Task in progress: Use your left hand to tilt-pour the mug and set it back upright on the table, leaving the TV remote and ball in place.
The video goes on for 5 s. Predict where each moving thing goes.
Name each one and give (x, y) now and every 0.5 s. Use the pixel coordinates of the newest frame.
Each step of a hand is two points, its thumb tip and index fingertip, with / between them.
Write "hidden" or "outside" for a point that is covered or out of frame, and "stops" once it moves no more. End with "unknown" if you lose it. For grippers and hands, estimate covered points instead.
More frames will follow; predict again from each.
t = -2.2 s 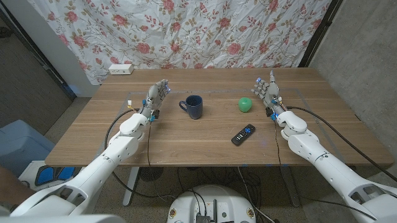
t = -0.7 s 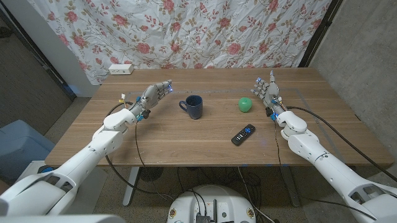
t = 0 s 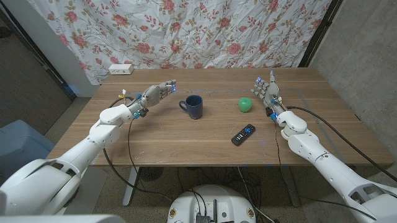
left robot hand: (175, 81)/(174, 86) (177, 92)/(180, 85) (179, 95)/(184, 85) (181, 97)/(186, 87) (183, 101)/(189, 89) (184, 103)/(190, 92) (185, 105)/(191, 93) (186, 107)/(192, 94) (188, 109)/(192, 96) (191, 110)/(192, 97) (193, 111)/(192, 98)

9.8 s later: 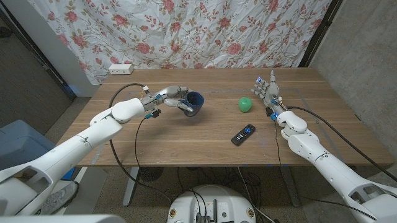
dark blue mug: (192, 104) (190, 103) (190, 104) (190, 104) (189, 105) (187, 105) (183, 104) (180, 104) (176, 103) (173, 102) (171, 102)
left robot hand: (192, 111)/(190, 92) (191, 111)/(190, 92) (190, 112)/(189, 92) (190, 113)/(191, 93) (189, 114)/(192, 94) (186, 114)/(192, 95) (183, 114)/(191, 95) (179, 113)/(189, 95) (175, 112)/(187, 95) (172, 112)/(185, 95) (169, 112)/(183, 96)

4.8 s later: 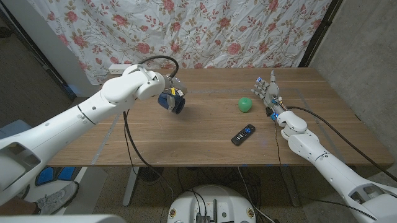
dark blue mug: (171, 102) (170, 103) (167, 103) (168, 103) (169, 104) (170, 104) (170, 103) (172, 103) (175, 102) (178, 103) (180, 103)
left robot hand: (170, 111)/(184, 95) (167, 112)/(182, 97) (165, 112)/(181, 97) (166, 113)/(181, 98) (167, 113)/(182, 98) (168, 113)/(182, 97) (170, 112)/(181, 95) (173, 112)/(181, 94) (177, 111)/(181, 93) (180, 111)/(182, 93) (183, 112)/(182, 92)

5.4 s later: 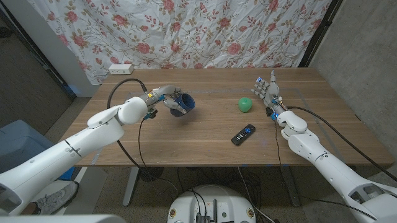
dark blue mug: (182, 105) (184, 106) (186, 108) (190, 110) (194, 112) (199, 115) (205, 116) stops
left robot hand: (185, 113)/(182, 93) (188, 113)/(182, 95) (191, 114)/(182, 97) (195, 114)/(185, 98) (200, 116)/(190, 101) (205, 118)/(194, 104) (210, 119)/(199, 106) stops

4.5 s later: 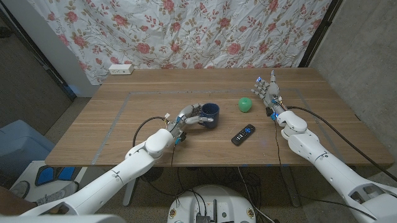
dark blue mug: (208, 116) (207, 115) (205, 114) (204, 112) stops
left robot hand: (213, 120)/(202, 106) (211, 119)/(200, 106) (209, 117)/(198, 106) (207, 115)/(196, 105) (206, 113)/(196, 102) (206, 113)/(196, 101) (205, 113)/(196, 100) (202, 111)/(195, 98) (200, 107)/(192, 94) (195, 102)/(188, 91) (187, 95)/(182, 87)

